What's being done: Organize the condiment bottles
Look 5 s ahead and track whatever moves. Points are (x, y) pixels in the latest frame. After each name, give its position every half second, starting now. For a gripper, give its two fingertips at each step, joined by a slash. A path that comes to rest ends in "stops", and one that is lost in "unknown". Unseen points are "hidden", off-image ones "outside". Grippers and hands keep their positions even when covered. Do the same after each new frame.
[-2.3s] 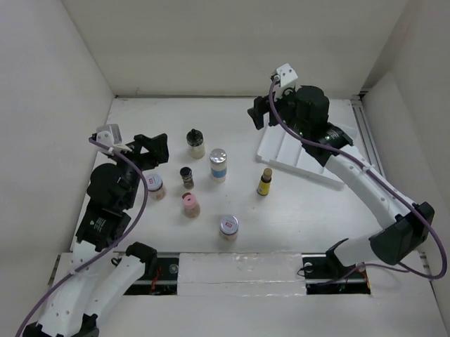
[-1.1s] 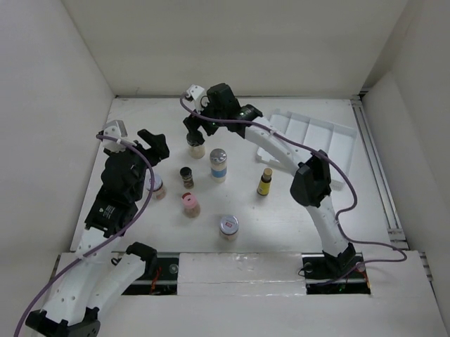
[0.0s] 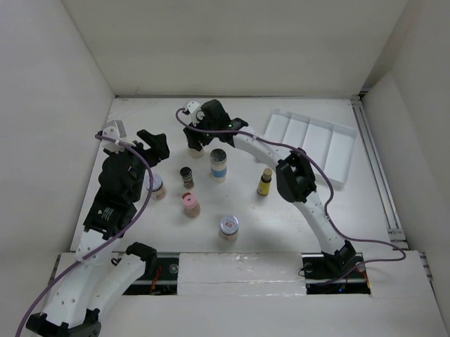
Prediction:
bottle with black spout cap: (196, 144) (237, 126) (285, 105) (282, 113) stops
blue-label shaker with silver lid: (219, 165) (219, 165) (219, 165) (219, 165) (219, 165) (219, 165) (222, 162) (249, 141) (302, 112) hidden hidden
robot's left gripper: (142, 142)/(162, 134) (143, 142)/(163, 134) (146, 141)/(166, 134) (148, 141)/(168, 134) (148, 141)/(168, 134) (146, 142)/(170, 134) (147, 142)/(172, 134) stops
robot's right gripper: (190, 146)/(199, 135) (199, 114)/(211, 103) (281, 99)/(297, 97) (278, 111)/(292, 109) (272, 103)/(291, 99) (214, 154)/(228, 135) (211, 165)/(223, 150) (246, 129)/(259, 120) (300, 110)/(315, 109) (297, 111)/(312, 110) (279, 108)/(301, 103)

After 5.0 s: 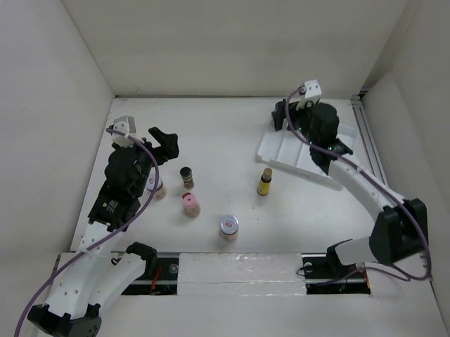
yellow-label bottle: (265, 182) (265, 182) (268, 178) (289, 148) (327, 126) (323, 122) stops
white-lidded brown jar: (229, 227) (229, 227) (229, 227) (229, 227) (229, 227) (229, 227) (229, 227) (229, 227) (231, 226) (266, 182) (301, 138)
robot's right gripper: (273, 112)/(295, 106) (255, 166)/(273, 157) (261, 170)/(268, 167) (291, 131)/(300, 130) (328, 112)/(336, 113) (323, 107)/(335, 108) (298, 94)/(318, 92) (232, 200)/(241, 177) (231, 235)/(234, 211) (222, 227)/(225, 210) (288, 131)/(306, 127)

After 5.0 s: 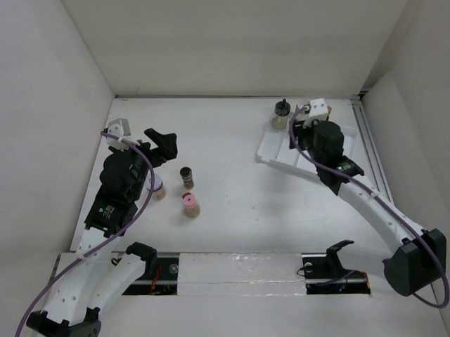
white-lidded brown jar: (302, 136) (341, 141) (344, 137) hidden (344, 136) stops
pink-capped shaker: (191, 205) (191, 205) (191, 205) (191, 205) (191, 205) (207, 188) (245, 151) (274, 127) stops
robot's left gripper: (149, 142)/(174, 134) (150, 142)/(174, 134) (150, 142)/(175, 134) (149, 142)/(173, 134) (140, 142)/(165, 133) (138, 142)/(163, 133) (142, 142)/(166, 133) (143, 142)/(168, 133) (145, 142)/(170, 133) (146, 142)/(170, 132) (137, 138)/(158, 124)
robot's right gripper: (288, 131)/(307, 127) (342, 134)/(359, 138) (340, 126)/(357, 130) (337, 96)/(352, 98) (202, 184)/(209, 165) (186, 207)/(190, 185) (211, 169)/(217, 158) (271, 126)/(282, 122) (268, 127)/(285, 121) (225, 139)/(240, 123) (193, 189)/(201, 169)

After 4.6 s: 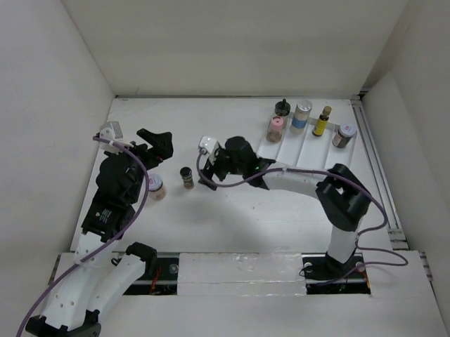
small black-capped spice jar: (187, 178) (188, 176) (194, 170) (244, 140) (268, 141) (270, 146) stops
white-lidded orange jar: (155, 187) (155, 187) (155, 187) (155, 187) (155, 187) (155, 187) (155, 187) (154, 187) (153, 188) (186, 176) (310, 127)
robot's left gripper: (146, 143)/(169, 132) (133, 138)/(154, 123) (136, 144)/(158, 130) (140, 142)/(164, 129) (143, 143)/(167, 131) (145, 143)/(169, 131) (141, 143)/(165, 130) (126, 144)/(149, 129) (129, 143)/(152, 130) (130, 144)/(153, 131) (135, 143)/(159, 131)
robot's right gripper: (200, 179)/(209, 158) (185, 184)/(193, 164) (180, 173)/(183, 164) (249, 120)/(258, 114) (262, 138)/(271, 134) (262, 146)/(280, 140) (211, 149)/(227, 131) (163, 209)/(167, 187) (143, 197)/(150, 175) (169, 188)/(175, 173) (305, 122)/(324, 122)

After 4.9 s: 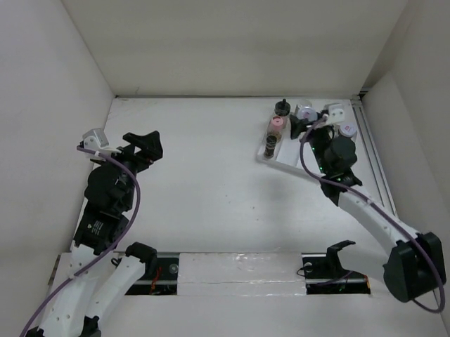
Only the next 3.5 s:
white-lidded orange jar: (304, 120) (336, 155) (342, 156) (341, 161) stops
robot's right gripper: (289, 114)/(308, 111) (333, 145)/(350, 149) (341, 143)/(356, 149) (337, 149)/(354, 155) (344, 130)/(365, 137) (254, 129)/(271, 115) (206, 190)/(206, 190) (205, 190)/(206, 188)

